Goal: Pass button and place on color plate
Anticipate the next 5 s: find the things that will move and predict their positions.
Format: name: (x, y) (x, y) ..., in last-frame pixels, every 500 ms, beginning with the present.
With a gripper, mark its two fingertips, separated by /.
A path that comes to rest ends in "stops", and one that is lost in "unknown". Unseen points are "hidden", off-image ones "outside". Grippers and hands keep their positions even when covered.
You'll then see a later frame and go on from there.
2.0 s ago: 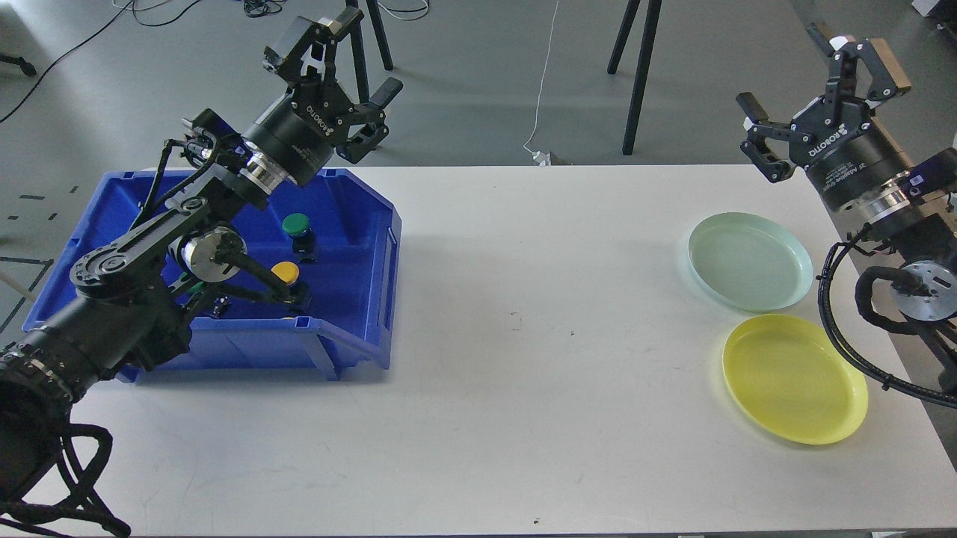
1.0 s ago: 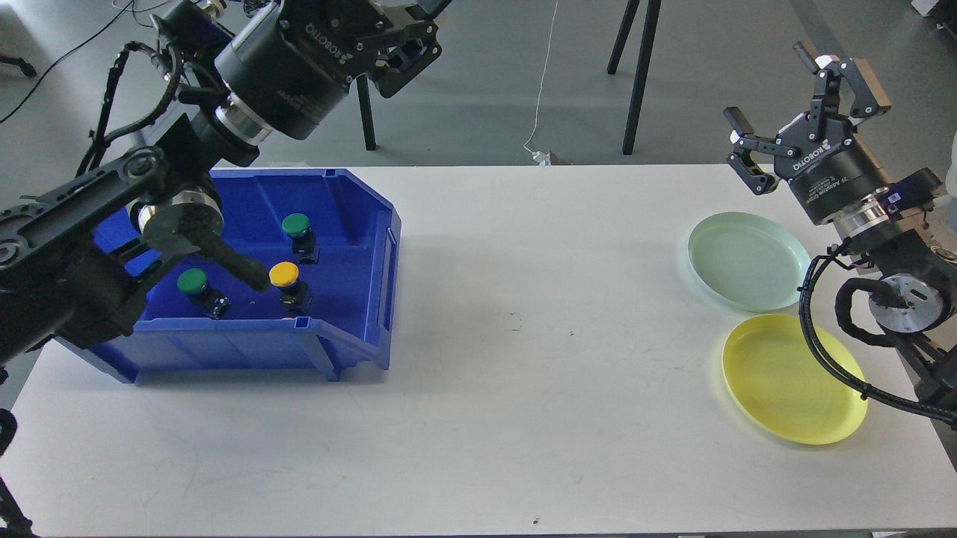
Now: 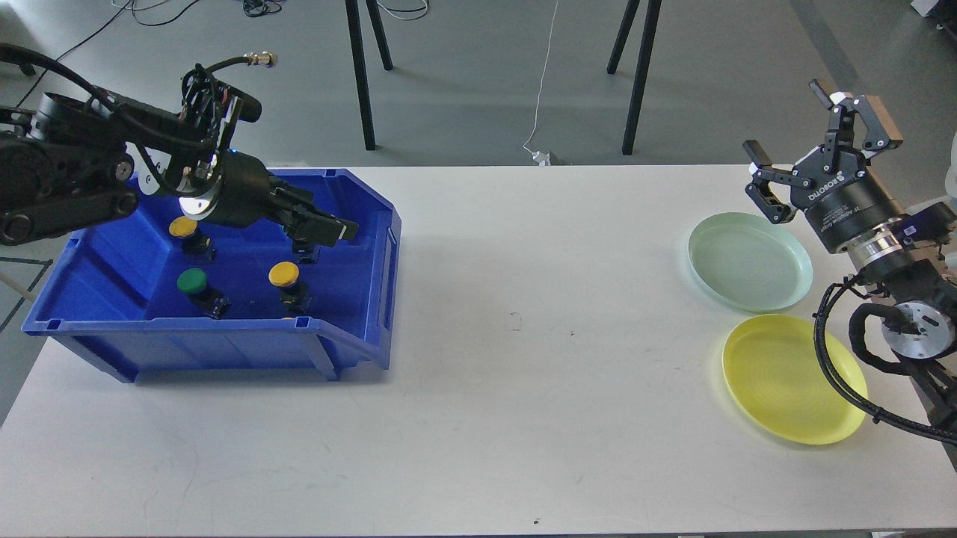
yellow push button: (290, 288) (290, 288) (290, 288) (291, 288) (293, 286) (296, 284) (315, 203) (483, 101) (625, 200) (627, 190) (628, 191)
robot's left gripper: (343, 237)/(301, 210) (319, 271)/(276, 249) (309, 276)/(269, 255) (299, 280)/(260, 261) (300, 287)/(276, 274) (293, 280)/(289, 278) (305, 208)/(301, 206) (456, 61)/(453, 65) (610, 188)/(607, 192) stops
robot's right gripper: (817, 82)/(753, 138) (812, 88)/(749, 143) (811, 96)/(748, 150) (810, 100)/(748, 153) (809, 107)/(748, 160) (809, 109)/(748, 162) (831, 106)/(767, 158) (911, 83)/(829, 131) (772, 152)/(718, 210) (716, 163)/(659, 220) (696, 153)/(635, 209)

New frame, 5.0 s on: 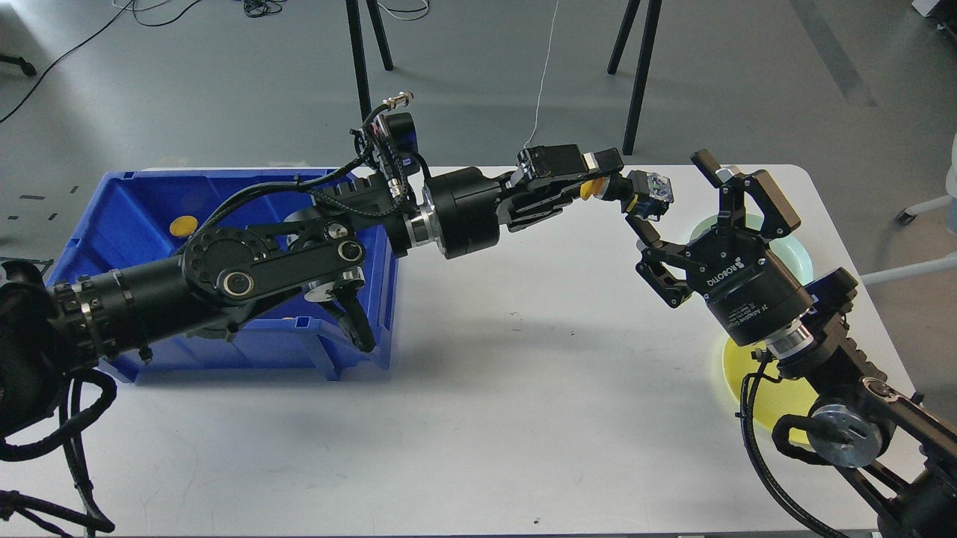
yellow push button: (628, 191) (628, 191) (628, 190) (633, 191) (668, 200) (833, 316) (856, 357) (831, 356) (779, 360) (763, 379) (763, 381)
robot's left gripper: (609, 184)/(606, 189) (610, 184)/(606, 189) (610, 184)/(607, 189) (612, 172)/(590, 205) (593, 138)/(578, 190) (599, 140)/(583, 192) (601, 140)/(585, 192) (603, 140)/(587, 193) (604, 141)/(587, 193) (580, 117)/(569, 173) outside/(313, 45)
robot's right gripper: (696, 154)/(635, 209) (677, 152)/(626, 198) (641, 161)/(625, 177) (631, 174)/(631, 174) (661, 180)/(661, 180) (873, 322)/(873, 322) (869, 355)/(869, 355) (844, 337)/(849, 352) (831, 337)/(839, 362) (839, 300)/(842, 341) (851, 159)/(813, 206)

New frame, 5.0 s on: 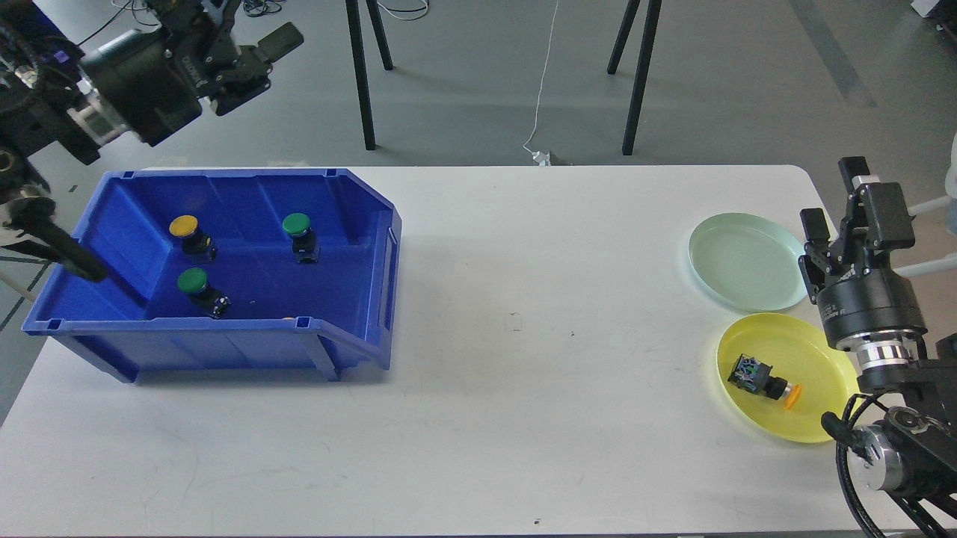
green push button: (203, 293) (203, 293) (203, 293) (204, 293) (206, 293) (208, 293) (218, 293) (221, 289) (250, 192) (474, 198) (609, 212)
robot's left gripper: outside/(288, 63) (229, 241)/(183, 234) (209, 282)/(159, 268) (210, 287)/(161, 274) (211, 293)/(171, 282) (211, 298)/(181, 290) (220, 291)/(200, 285) (218, 285)/(210, 283) (245, 182)/(238, 181) (450, 117)/(447, 123) (590, 211)/(587, 216)
robot's right gripper: (851, 158)/(812, 205) (837, 177)/(802, 224) (834, 185)/(801, 232) (835, 187)/(803, 234) (836, 191)/(804, 237) (837, 191)/(806, 237) (836, 191)/(805, 238) (836, 192)/(805, 239) (833, 193)/(802, 239) (834, 192)/(802, 238) (782, 190)/(744, 236)

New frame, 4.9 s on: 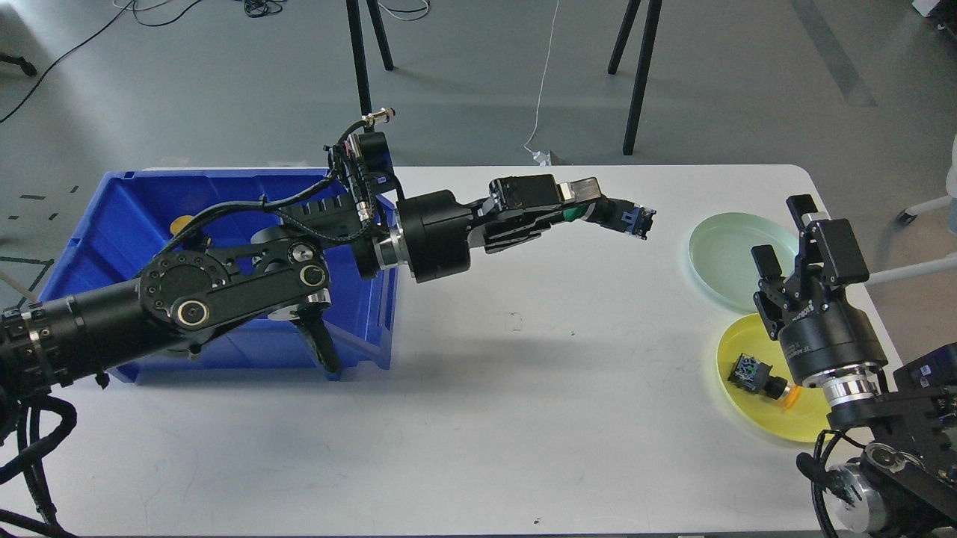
green push button: (609, 212) (610, 214) (611, 211) (612, 212) (609, 209) (606, 208) (608, 210) (610, 211) (659, 188) (792, 205) (824, 230)
robot's left gripper: (589, 210)/(585, 215) (591, 211)/(587, 216) (591, 208)/(587, 214) (592, 209)/(588, 215) (592, 208)/(588, 214) (589, 205)/(585, 211) (590, 205)/(585, 211) (590, 198)/(577, 217) (581, 176)/(568, 204) stops
robot's right gripper: (800, 198)/(765, 243) (768, 147)/(691, 202) (689, 187)/(633, 248) (653, 182)/(601, 245) (634, 183)/(593, 232) (625, 185)/(597, 218) (618, 191)/(604, 206) (613, 196)/(610, 200) (625, 188)/(625, 189) (839, 190)/(839, 190) (844, 222)/(844, 222)

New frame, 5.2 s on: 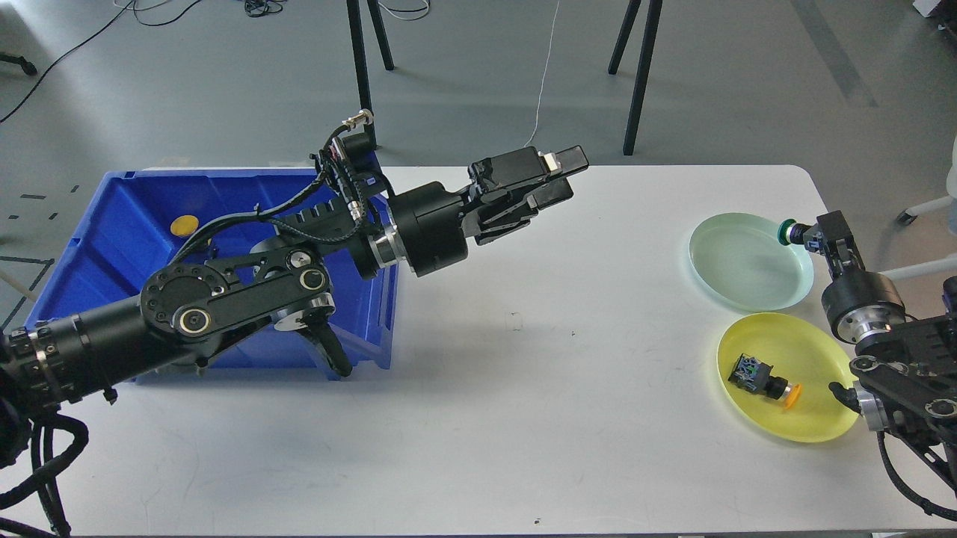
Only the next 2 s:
green push button: (808, 236) (788, 257) (742, 278) (745, 271) (745, 271)
robot's left gripper: (580, 174)/(566, 203) (579, 173)/(566, 203) (578, 169)/(565, 200) (467, 105)/(485, 165) (348, 84)/(404, 151)
robot's right gripper: (828, 222)/(830, 230) (817, 222)/(823, 243) (799, 215)/(805, 239) (762, 64)/(715, 114) (838, 48)/(735, 111)

